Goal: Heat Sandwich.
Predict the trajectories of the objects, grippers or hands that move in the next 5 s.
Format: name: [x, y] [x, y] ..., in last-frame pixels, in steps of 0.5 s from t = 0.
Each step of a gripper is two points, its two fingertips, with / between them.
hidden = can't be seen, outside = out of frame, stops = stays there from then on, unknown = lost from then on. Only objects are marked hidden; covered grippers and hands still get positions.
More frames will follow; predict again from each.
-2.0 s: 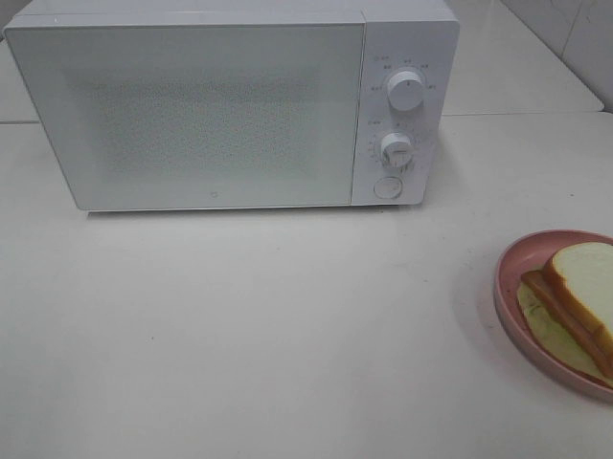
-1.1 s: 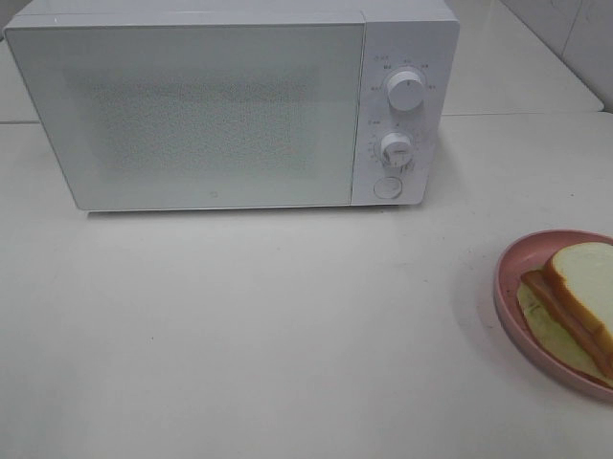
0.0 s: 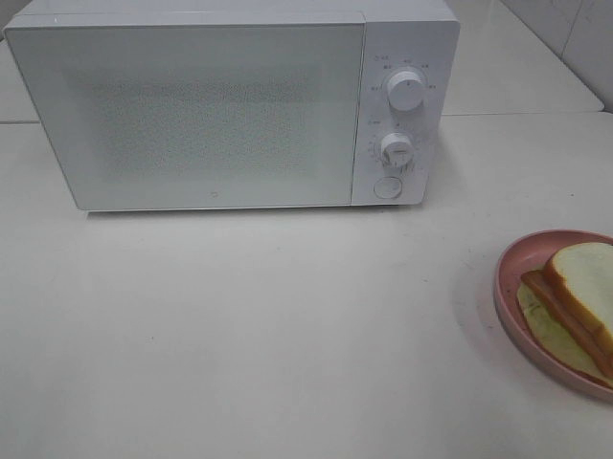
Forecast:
black robot gripper: outside [586, 103]/[592, 91] [549, 84]/[556, 71] [476, 128]/[483, 115] [414, 178]/[422, 171] [398, 188]/[407, 183] [395, 189]/[404, 186] [423, 193]/[427, 186] [417, 198]/[420, 191] [403, 203]/[406, 196] [390, 208]/[392, 201]

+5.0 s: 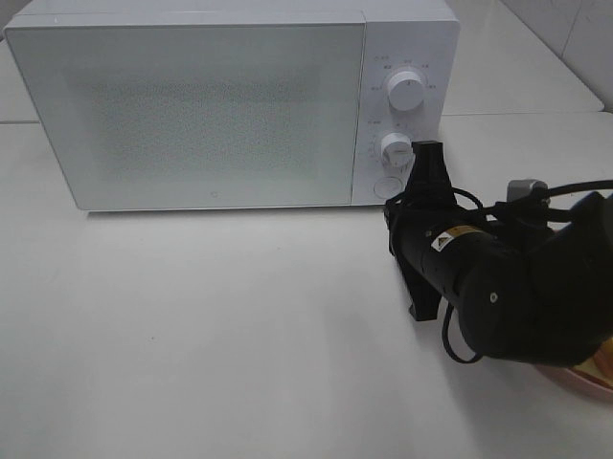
white microwave door: [194, 116] [194, 116] [194, 116] [194, 116] [194, 116] [194, 118] [161, 180] [116, 212] [101, 223] stops
black robot gripper: [390, 208]/[392, 201] [386, 199]/[388, 192] [383, 191]/[385, 185] [384, 192]/[386, 185] [386, 189]/[388, 183] [385, 187]/[387, 182] [385, 188]/[387, 183] [385, 188]/[387, 183] [385, 194]/[385, 184] [383, 216]/[377, 184] [381, 237]/[369, 184]

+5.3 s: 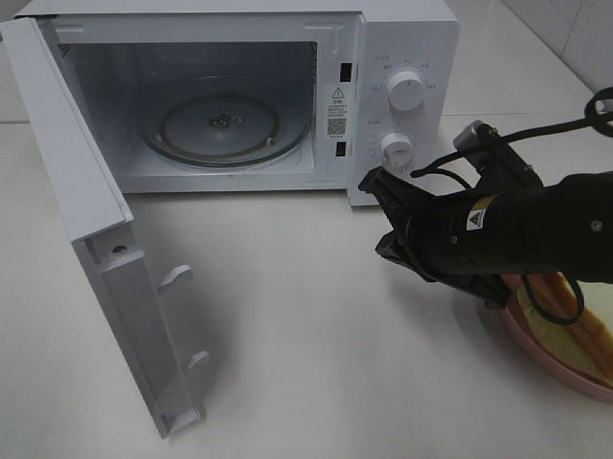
black robot gripper: [379, 251]/[364, 184] [436, 303]/[414, 239] [493, 356]/[465, 295] [506, 380]/[474, 317] [495, 366]/[507, 316] [481, 355]/[530, 314] [473, 369]/[535, 321] [473, 372]/[536, 323] [496, 358]/[524, 333] [509, 349]/[522, 334] [518, 343]/[529, 330]

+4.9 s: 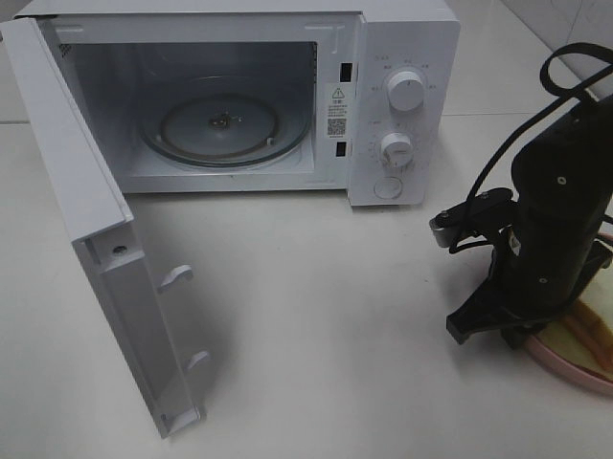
pink plate with sandwich: [592, 309] [595, 300] [589, 274] [570, 246] [526, 226] [470, 221] [411, 227] [368, 231] [337, 232] [333, 226] [315, 225]
black robot gripper: [513, 344]/[525, 331] [534, 340]/[544, 327] [541, 326]/[550, 312] [541, 311]/[548, 296] [533, 292]/[538, 277] [506, 283]/[511, 267] [469, 280]/[474, 264] [440, 277]/[446, 261] [418, 273]/[422, 257] [413, 266]/[418, 251] [389, 266]/[394, 251]

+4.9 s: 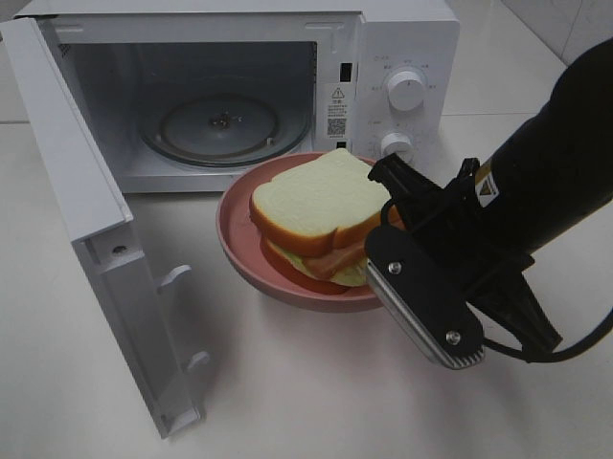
pink plate with sandwich: [323, 229] [284, 208] [259, 187] [233, 167] [211, 148] [203, 137] [208, 121] [219, 118] stops
black robot gripper: [400, 271]/[405, 255] [346, 249]/[351, 235] [314, 227]/[318, 214] [282, 205]/[286, 193] [254, 185]/[258, 174] [240, 171]/[244, 161] [231, 156]/[235, 146] [237, 155]/[241, 145] [237, 158]/[241, 145] [238, 160]/[241, 143] [238, 164]/[242, 134]

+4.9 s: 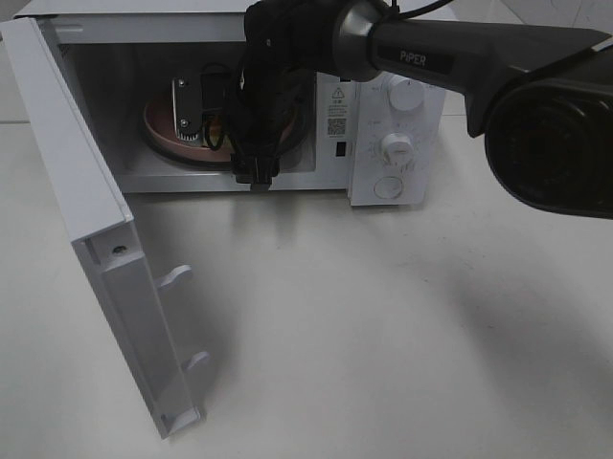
black robot gripper: [238, 164]/[241, 136] [241, 164]/[245, 129] [247, 173]/[251, 124] [266, 188]/[269, 127] [296, 209]/[301, 142] [343, 233]/[351, 158] [409, 265]/[422, 183] [520, 296]/[528, 214] [608, 321]/[611, 239] outside outside

